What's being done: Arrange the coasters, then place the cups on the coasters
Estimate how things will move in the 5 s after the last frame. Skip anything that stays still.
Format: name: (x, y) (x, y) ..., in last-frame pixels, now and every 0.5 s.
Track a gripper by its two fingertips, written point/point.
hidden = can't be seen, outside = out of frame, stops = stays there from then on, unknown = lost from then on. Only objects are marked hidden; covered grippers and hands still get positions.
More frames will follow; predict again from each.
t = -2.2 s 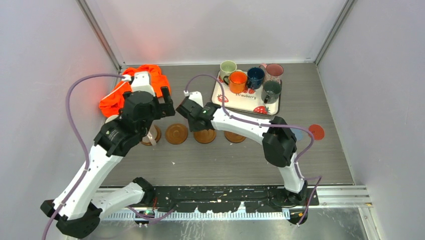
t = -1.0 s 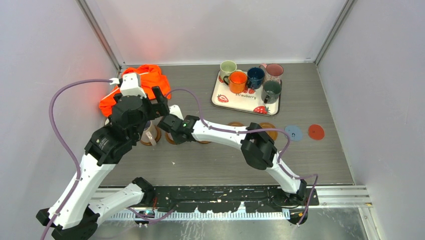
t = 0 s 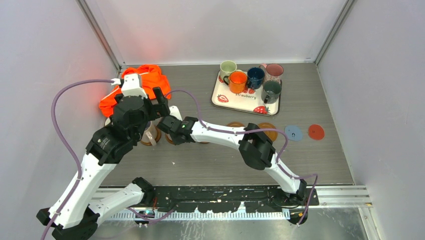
robot's left gripper: (142, 102)/(166, 98) (143, 103)/(167, 99) (143, 104)/(167, 99) (147, 102)/(171, 99) (152, 104)/(176, 102) (160, 110)/(182, 110) (161, 112)/(183, 113) stops
robot's right gripper: (178, 139)/(181, 138) (177, 140)/(181, 138) (174, 141)/(183, 138) (177, 134)/(196, 128) (203, 121)/(222, 119) (238, 102)/(257, 105) (258, 96)/(274, 102) (261, 98)/(272, 102) (264, 99)/(271, 101) stops

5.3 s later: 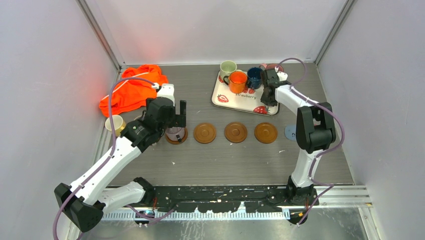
dark grey-green mug: (271, 91) hidden hidden hidden hidden hidden hidden hidden (203, 127) stops
robot's left gripper: (161, 113)/(183, 115) (161, 113)/(183, 115) (159, 113)/(182, 114) (149, 113)/(171, 112) (146, 114)/(168, 111) (147, 114)/(169, 111) stops
robot's right gripper: (267, 103)/(270, 104) (259, 102)/(263, 103) (235, 112)/(239, 112) (216, 127)/(220, 126) (208, 136)/(211, 136) (206, 138)/(210, 137) (206, 138)/(209, 137) (201, 139)/(212, 136) (204, 123)/(223, 121) (240, 87)/(259, 92) (249, 77)/(261, 82)

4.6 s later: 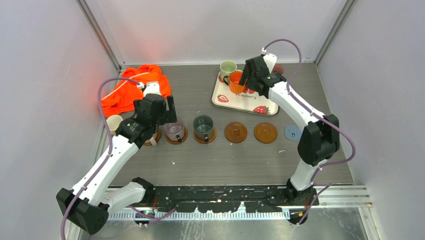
robot's right gripper: (245, 82)/(263, 88) (250, 76)/(261, 81) (251, 79)/(261, 83) (248, 79)/(258, 84) (247, 82)/(256, 87) (248, 86)/(254, 89) (249, 91)/(253, 92) (251, 92)/(254, 92) (251, 99)/(254, 100) (248, 104)/(250, 104) (245, 110)/(248, 110)

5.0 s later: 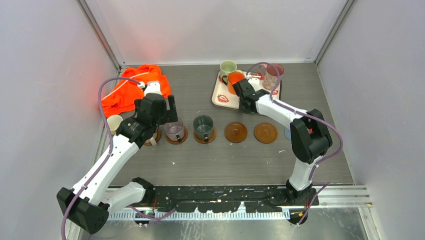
robot's right gripper: (245, 110)/(248, 111) (239, 121)/(242, 121) (238, 134)/(241, 134) (237, 139)/(240, 139) (235, 141)/(238, 141) (235, 142)/(238, 142) (234, 142)/(238, 143) (234, 143)/(238, 143) (232, 142)/(240, 142) (225, 134)/(243, 135) (226, 101)/(246, 103)

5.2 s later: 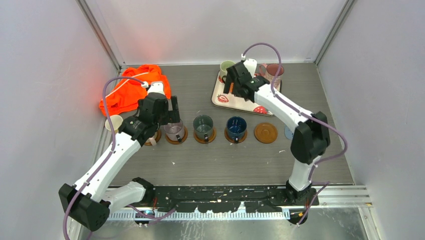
orange mug: (235, 82) (235, 82) (235, 82) (235, 82) (235, 82) (239, 82) (246, 83) (247, 83) (247, 83) (247, 83) hidden
robot's right gripper: (230, 90)/(249, 94) (229, 72)/(247, 75) (230, 74)/(248, 75) (228, 78)/(246, 79) (228, 80)/(245, 80) (230, 84)/(247, 84) (246, 86)/(263, 88) (239, 74)/(256, 80) (238, 79)/(254, 85) (241, 83)/(256, 88) (244, 91)/(255, 94)

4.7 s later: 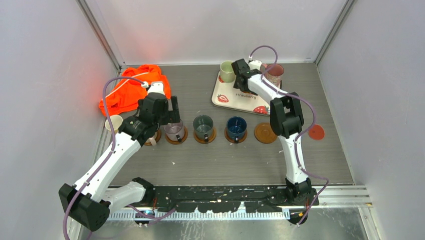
orange mug: (247, 83) hidden hidden hidden hidden hidden hidden (263, 97) hidden hidden hidden
robot's right gripper: (242, 88)/(256, 92) (245, 90)/(254, 92) (244, 88)/(251, 90) (244, 90)/(249, 91) (245, 90)/(248, 91) (246, 92)/(249, 93) (248, 97)/(251, 97) (254, 99)/(257, 100) (267, 112)/(270, 113) (263, 128)/(266, 129) (265, 133)/(268, 134)

